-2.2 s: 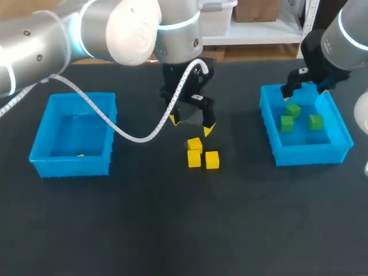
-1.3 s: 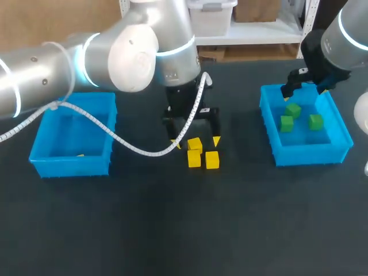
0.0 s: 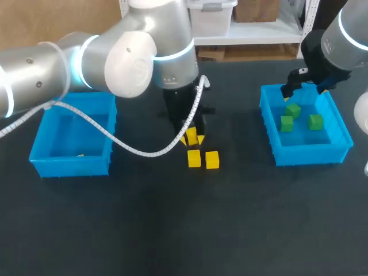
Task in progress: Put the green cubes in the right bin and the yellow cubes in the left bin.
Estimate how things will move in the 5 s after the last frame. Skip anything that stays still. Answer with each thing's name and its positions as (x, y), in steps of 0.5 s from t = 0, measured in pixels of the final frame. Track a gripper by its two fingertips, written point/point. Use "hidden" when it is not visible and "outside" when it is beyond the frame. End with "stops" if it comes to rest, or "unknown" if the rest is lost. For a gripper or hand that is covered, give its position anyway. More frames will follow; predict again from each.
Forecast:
yellow cube: (192, 136) (141, 111) (113, 110) (100, 125) (87, 139) (85, 142) stops
robot's left gripper: (186, 142)/(197, 142) (136, 119)/(147, 119) (86, 111)/(98, 109) (65, 130)/(89, 126) (86, 113)/(121, 115) (145, 107)/(172, 118) (187, 111)/(204, 130) (207, 128)/(214, 149) (208, 137)/(216, 158) (206, 143)/(214, 166) (208, 148)/(214, 165)

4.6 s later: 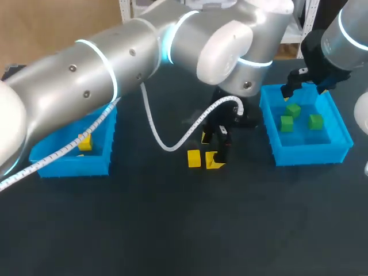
yellow cube: (212, 160) (210, 157) (203, 135) (169, 93) (113, 90) (106, 114) (99, 138) (97, 148) stops
robot's left gripper: (206, 143)/(214, 166) (209, 150)/(214, 164) (206, 134)/(210, 141) (168, 88)/(176, 93) (98, 89)/(109, 92) (67, 124)/(84, 127) (92, 106)/(121, 115) (149, 100)/(173, 114) (169, 121)/(199, 129) (174, 145)/(206, 150) (175, 153)/(208, 156)

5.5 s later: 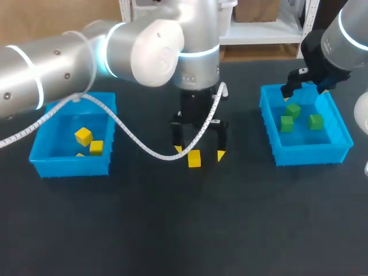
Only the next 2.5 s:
yellow cube: (194, 159) (198, 162) (191, 150) (154, 110) (92, 105) (59, 153)
robot's left gripper: (183, 154)/(216, 158) (192, 159)/(204, 160) (186, 147)/(197, 148) (146, 108)/(158, 108) (84, 104)/(97, 102) (65, 119)/(100, 113)

